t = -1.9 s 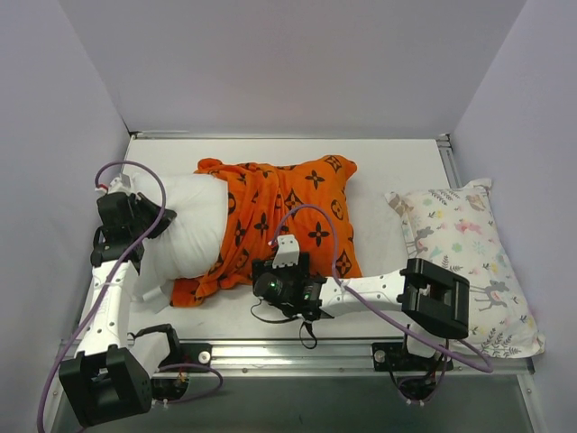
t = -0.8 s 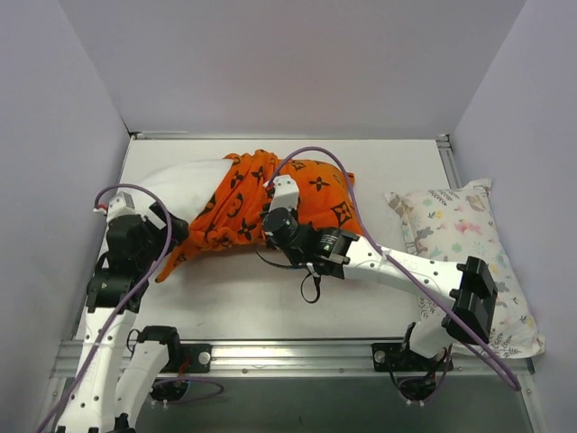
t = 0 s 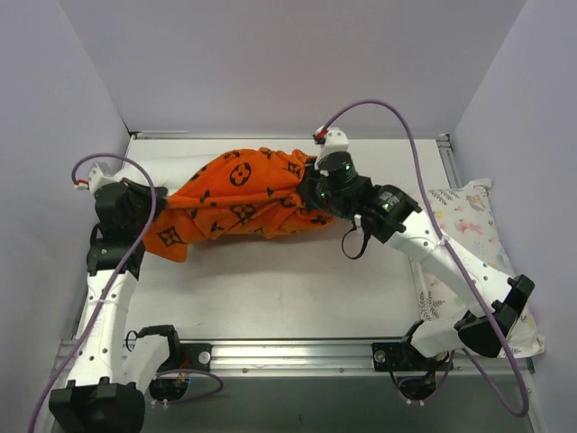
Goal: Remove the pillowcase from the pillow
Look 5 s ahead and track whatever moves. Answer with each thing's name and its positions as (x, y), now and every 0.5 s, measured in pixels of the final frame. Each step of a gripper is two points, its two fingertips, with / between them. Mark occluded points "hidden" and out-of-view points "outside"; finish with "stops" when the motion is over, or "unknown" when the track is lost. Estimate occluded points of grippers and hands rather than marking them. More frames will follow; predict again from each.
white pillow: (216, 194) (223, 201) (222, 200) (217, 200) (208, 199) (207, 200) (207, 202) (207, 203) (209, 202) (211, 195) (213, 195)
orange patterned pillowcase: (242, 199) (279, 206) (270, 198) (261, 202) (253, 219) (251, 222) (253, 222) (257, 221) (260, 221) (261, 205) (274, 200)
robot's left gripper: (161, 188)/(161, 188) (148, 175)/(148, 175) (157, 170)/(170, 159) (155, 180)/(180, 162) (169, 217)/(190, 195) (181, 217)/(191, 205) (187, 217)/(194, 208) (163, 224)/(179, 201) (166, 223)/(180, 199) (169, 203)/(169, 203) (156, 207)/(156, 207)
robot's right gripper: (300, 189)/(300, 189) (355, 167)/(355, 167) (313, 152)/(321, 153) (311, 151)/(330, 154) (317, 185)/(343, 188) (265, 199)/(299, 191) (229, 229)/(261, 221) (262, 222)/(262, 222) (270, 223)/(270, 223) (301, 212)/(301, 212) (374, 204)/(374, 204)

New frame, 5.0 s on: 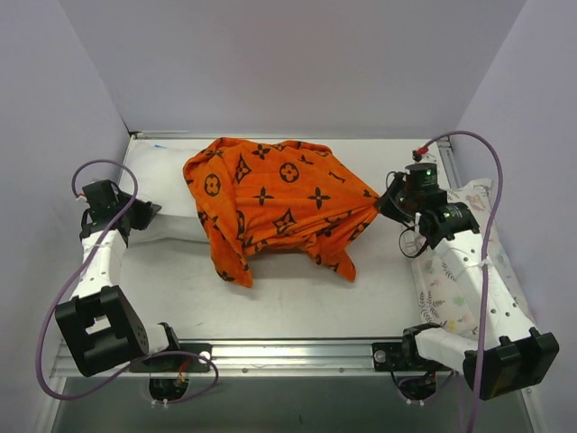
white pillow: (213, 195) (209, 200) (206, 204) (206, 203) (206, 203) (206, 206) (203, 207) (199, 206) (195, 202) (186, 208) (189, 212)
orange patterned pillowcase: (276, 200) (270, 221) (269, 225) (281, 225) (297, 226) (288, 232) (283, 231) (287, 227) (284, 214) (310, 212) (342, 203)
robot's left gripper: (156, 207)/(156, 207) (151, 211)/(151, 211) (153, 219)/(153, 219) (154, 222)/(154, 222) (165, 228)/(165, 228) (152, 217)/(156, 210) (161, 220)/(182, 202) (199, 240)/(220, 223) (196, 213)/(196, 213) (169, 214)/(169, 214) (167, 217)/(167, 217)
robot's right gripper: (377, 205)/(377, 205) (322, 215)/(350, 213) (252, 169)/(281, 160) (293, 171)/(293, 171) (354, 166)/(354, 166) (316, 180)/(347, 180) (290, 270)/(321, 254) (264, 280)/(279, 270) (310, 257)/(310, 257) (383, 231)/(383, 231) (378, 171)/(378, 171)

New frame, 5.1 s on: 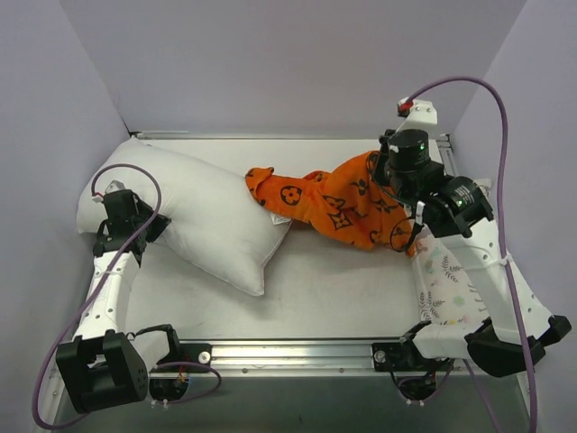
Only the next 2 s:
orange patterned pillowcase: (346, 202) (377, 188) (382, 195) (360, 199) (347, 209)
robot's left gripper: (168, 219)/(168, 219) (171, 220)/(171, 220) (177, 220)/(177, 220) (185, 222)/(185, 222) (185, 231)/(197, 224)
robot's right gripper: (378, 160)/(378, 160) (421, 108)/(422, 109) (386, 92)/(386, 92) (386, 178)/(386, 178) (360, 230)/(390, 239)

